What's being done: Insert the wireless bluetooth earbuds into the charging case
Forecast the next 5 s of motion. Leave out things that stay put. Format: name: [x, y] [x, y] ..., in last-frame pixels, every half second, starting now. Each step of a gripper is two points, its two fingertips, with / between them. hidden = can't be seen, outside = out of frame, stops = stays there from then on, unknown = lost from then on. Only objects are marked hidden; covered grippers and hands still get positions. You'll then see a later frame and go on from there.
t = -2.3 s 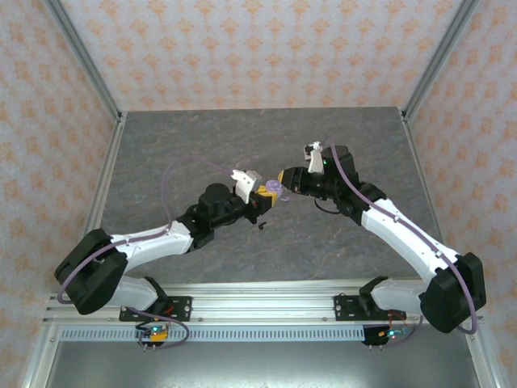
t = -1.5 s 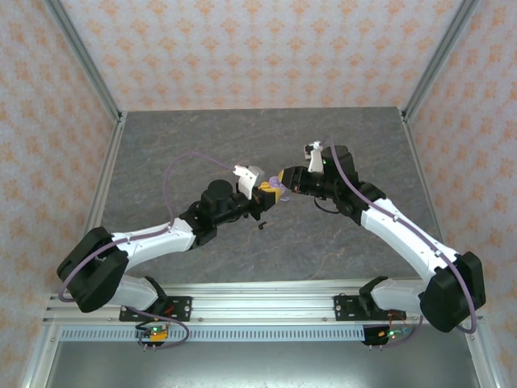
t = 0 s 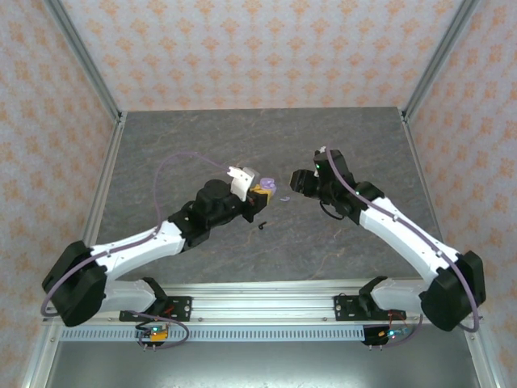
purple charging case: [267, 187] [256, 190] stops
robot's left gripper: [265, 189]/[269, 192] [254, 192]/[257, 195] [252, 194]/[255, 197] stops
robot's right gripper: [295, 179]/[309, 182] [295, 190]/[299, 191] [294, 201]/[296, 201] [290, 197]/[292, 197] [284, 191]/[286, 192] [281, 192]/[286, 192] [276, 191]/[283, 192] [276, 190]/[283, 191] [276, 193]/[283, 193] stops

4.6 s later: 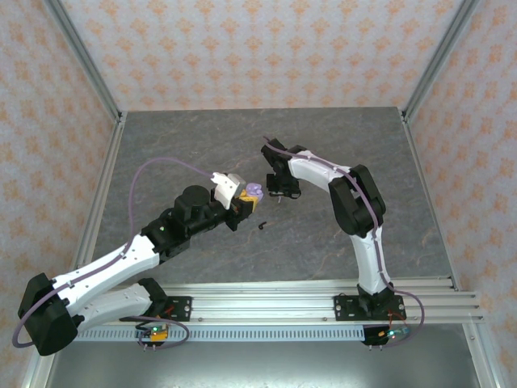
purple charging case: [254, 192] [253, 194] [252, 199] [259, 203] [272, 201] [282, 197] [285, 194] [285, 193] stops
robot's left gripper: [252, 195]/[255, 198] [251, 196]/[254, 199] [250, 201]/[253, 204] [255, 206]/[258, 208] [271, 204]/[274, 206] [281, 200]/[284, 202] [285, 196]/[287, 198] stops
robot's right gripper: [276, 195]/[281, 195] [279, 196]/[282, 196] [286, 191]/[289, 192] [287, 183]/[291, 183] [283, 178]/[286, 178] [285, 176]/[289, 176] [285, 177]/[288, 177] stops

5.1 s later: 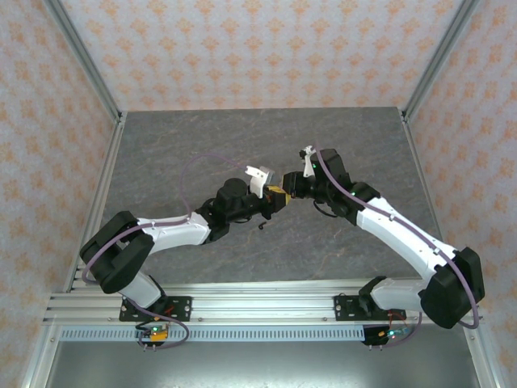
robot's right gripper: [284, 180]/[289, 181] [284, 182]/[290, 183] [286, 181]/[292, 181] [286, 182]/[292, 182] [288, 183]/[291, 183] [291, 184]/[294, 184] [290, 187]/[293, 187] [288, 188]/[291, 187] [289, 188]/[292, 187] [285, 191]/[288, 190] [283, 191]/[289, 191]

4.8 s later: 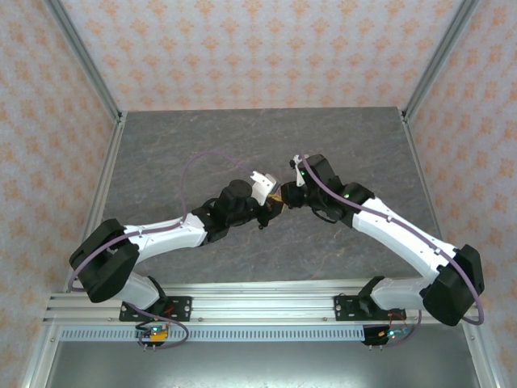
purple charging case: [280, 192] [280, 193] [273, 196] [263, 199] [255, 201] [250, 203] stops
robot's left gripper: [281, 198]/[284, 200] [281, 198]/[284, 200] [276, 199]/[279, 201] [260, 201]/[263, 203] [247, 204]/[251, 207] stops
robot's right gripper: [284, 191]/[288, 190] [286, 190]/[288, 190] [303, 188]/[304, 188] [301, 205]/[302, 205] [290, 208]/[293, 207] [280, 208]/[291, 205] [289, 205]/[300, 206] [285, 204]/[294, 206] [285, 206]/[291, 208] [285, 206]/[288, 206] [286, 210]/[293, 209]

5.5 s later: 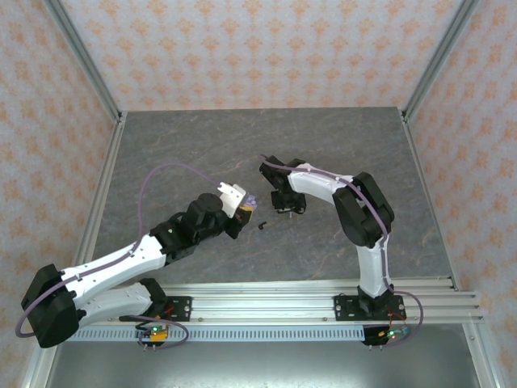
purple charging case: [250, 203] [250, 205] [257, 212] [265, 208] [273, 198] [276, 191] stops
purple earbud: [291, 214] [293, 213] [293, 201] hidden hidden hidden hidden hidden hidden hidden hidden
robot's left gripper: [246, 205]/[250, 208] [247, 209]/[250, 211] [254, 214]/[258, 217] [263, 210]/[266, 212] [274, 200]/[277, 202] stops
robot's right gripper: [286, 211]/[292, 210] [291, 208]/[293, 208] [291, 195]/[293, 195] [284, 185]/[285, 185] [276, 182]/[278, 182] [277, 183]/[279, 183] stops

